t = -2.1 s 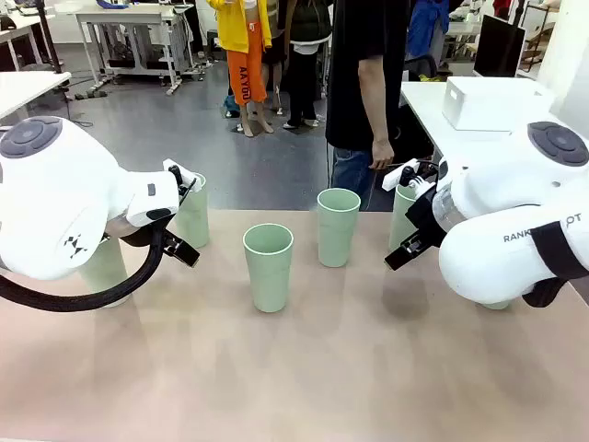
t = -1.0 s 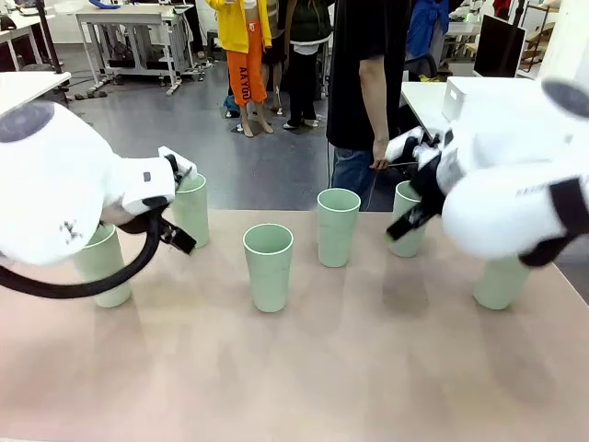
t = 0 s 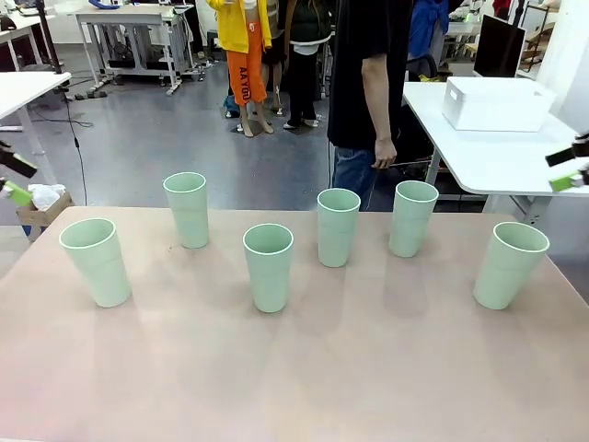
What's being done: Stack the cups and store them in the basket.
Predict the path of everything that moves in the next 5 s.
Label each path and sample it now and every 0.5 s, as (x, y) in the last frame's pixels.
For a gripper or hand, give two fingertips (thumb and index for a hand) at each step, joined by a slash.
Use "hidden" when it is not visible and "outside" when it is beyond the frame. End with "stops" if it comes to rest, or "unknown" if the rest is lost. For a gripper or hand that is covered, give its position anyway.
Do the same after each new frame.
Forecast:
hand on the left: outside outside outside outside outside outside outside (319, 113)/(318, 115) (311, 131)/(308, 134) (300, 154)/(297, 157) (290, 176)/(285, 180)
robot's left gripper: (33, 200)/(39, 174) (26, 209)/(34, 181) outside/(19, 187) outside outside outside outside stops
robot's right gripper: (546, 165)/(548, 186) (550, 174)/(556, 197) (580, 164)/outside outside outside outside outside stops

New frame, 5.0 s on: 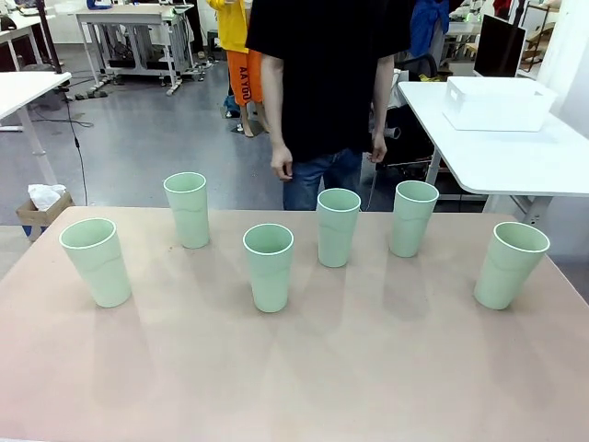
hand on the left: (290, 176)/(285, 180) (283, 188)/(278, 191) (276, 199)/(270, 202) (271, 207)/(265, 209) (271, 207)/(264, 209) (260, 207)/(254, 209) stops
hand on the right: (371, 159)/(376, 162) (374, 178)/(380, 181) (377, 198)/(383, 200) (379, 209)/(385, 212) (380, 209)/(387, 212) (368, 208)/(374, 211) (366, 208)/(372, 210) stops
robot's left gripper: outside outside outside outside outside outside outside outside/(6, 225) outside/(19, 223) (14, 261)/(48, 232) (18, 262)/(53, 233)
robot's right gripper: outside outside outside outside outside outside outside (578, 218)/outside (568, 220)/outside (541, 234)/(563, 260) (526, 247)/(548, 274)

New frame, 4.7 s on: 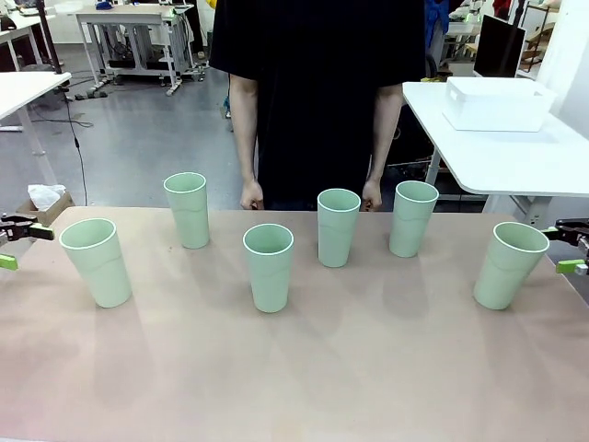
robot's left gripper: (18, 263)/(53, 235) (20, 262)/(55, 233) (36, 265)/(66, 236) (53, 267)/(80, 239) (63, 269)/(89, 241) (71, 275)/(98, 246) (72, 277)/(101, 248) (76, 278)/(105, 249) (79, 281)/(108, 252) (82, 284)/(113, 254) (86, 287)/(118, 257)
robot's right gripper: (534, 240)/(556, 267) (523, 247)/(544, 274) (514, 250)/(533, 276) (507, 256)/(526, 283) (504, 259)/(524, 286) (503, 261)/(524, 288) (504, 263)/(527, 291) (501, 266)/(525, 293) (500, 266)/(525, 293) (498, 267)/(523, 294) (495, 268)/(520, 295)

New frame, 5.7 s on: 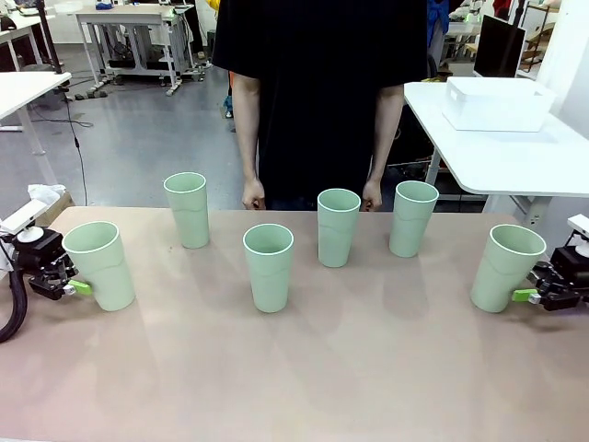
light green plastic cup: (100, 265) (101, 266) (103, 268) (108, 269) (111, 269) (114, 268) (114, 267) (113, 266) (106, 247) (88, 218) (99, 192)
light green plastic cup: (506, 267) (506, 267) (504, 266) (504, 266) (504, 266) (502, 265) (501, 264) (501, 264) (509, 237) (516, 206) (498, 195)
robot's left gripper: (92, 290)/(123, 259) (97, 294)/(128, 263) (101, 295)/(132, 265) (109, 293)/(138, 262) (115, 291)/(143, 260) (122, 288)/(143, 265) (132, 280)/(139, 272) (118, 287)/(143, 262) (113, 272)/(137, 246) (97, 241)/(120, 212) (108, 216)/(128, 186)
robot's right gripper: (489, 269)/(513, 295) (484, 267)/(507, 292) (482, 266)/(504, 289) (481, 265)/(503, 288) (480, 265)/(502, 288) (478, 267)/(496, 285) (479, 270)/(487, 280) (478, 266)/(496, 285) (484, 241)/(501, 261) (493, 204)/(506, 224) (478, 196)/(487, 217)

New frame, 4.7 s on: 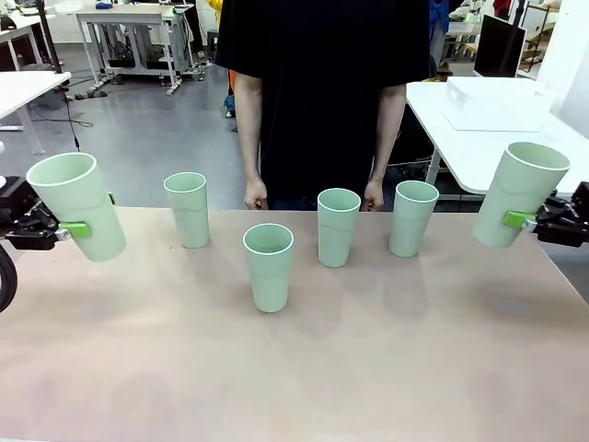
light green plastic cup: (78, 205) (110, 186) (123, 186) stops
light green plastic cup: (189, 209) (189, 209) (189, 209) (189, 209) (189, 209) (189, 209) (189, 209) (196, 172) (166, 58) (98, 47) (105, 106)
light green plastic cup: (411, 217) (411, 217) (411, 217) (411, 217) (411, 217) (411, 217) (411, 217) (417, 183) (456, 86) (499, 82) (500, 98)
light green plastic cup: (519, 193) (487, 197) (474, 199) stops
hand on the left: (266, 207)/(260, 209) (266, 207)/(259, 209) (264, 207)/(258, 209) (263, 207)/(257, 209) (263, 207)/(256, 209) (256, 200)/(243, 202) (222, 170)/(179, 167) (216, 156)/(189, 155) (189, 34)/(149, 21) (131, 14)/(74, 12) (141, 82)/(74, 74)
hand on the right: (364, 208)/(370, 210) (364, 208)/(370, 210) (364, 208)/(370, 210) (363, 208)/(369, 210) (362, 208)/(368, 210) (366, 201)/(379, 203) (387, 168)/(437, 168) (404, 159)/(430, 168) (445, 52)/(483, 49) (472, 58)/(539, 25) (471, 74)/(539, 48)
robot's left gripper: (92, 230)/(113, 200) (127, 209)/(146, 180) (137, 210)/(154, 182) stops
robot's right gripper: (492, 196)/(504, 216) (461, 200)/(470, 221) (450, 202)/(459, 223) stops

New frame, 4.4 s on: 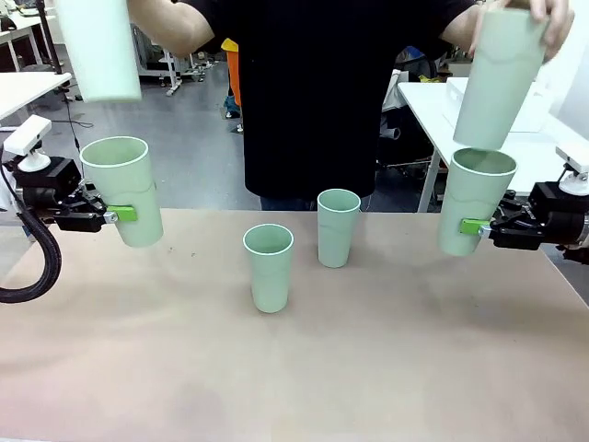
light green plastic cup: (97, 35) (104, 94) (110, 153) (111, 155) stops
light green plastic cup: (269, 266) (269, 266) (269, 266) (269, 266) (269, 266) (269, 241) (243, 122) (100, 35) (90, 66) (99, 116) (101, 126)
light green plastic cup: (337, 227) (337, 227) (337, 227) (337, 227) (337, 227) (346, 188) (409, 44) (508, 51) (513, 77) (497, 128) (493, 138)
light green plastic cup: (499, 78) (500, 94) (501, 110) (493, 138) (486, 165) (484, 170) stops
hand on the left: (129, 0)/(74, 0) (139, 69)/(74, 62) (149, 137)/(74, 123) (219, 170)/(167, 172) (288, 202)/(261, 220) (290, 206)/(275, 221) (270, 89)/(232, 81) (136, 0)/(74, 0) (125, 36)/(42, 11) (147, 83)/(42, 63) (261, 134)/(229, 141)
hand on the right: (472, 54)/(539, 20) (471, 71)/(539, 43) (470, 87)/(538, 66) (401, 134)/(440, 134) (332, 180)/(341, 201) (337, 156)/(341, 170) (406, 2)/(439, 9) (482, 9)/(543, 0) (476, 50)/(550, 22) (457, 99)/(528, 93) (408, 151)/(432, 159)

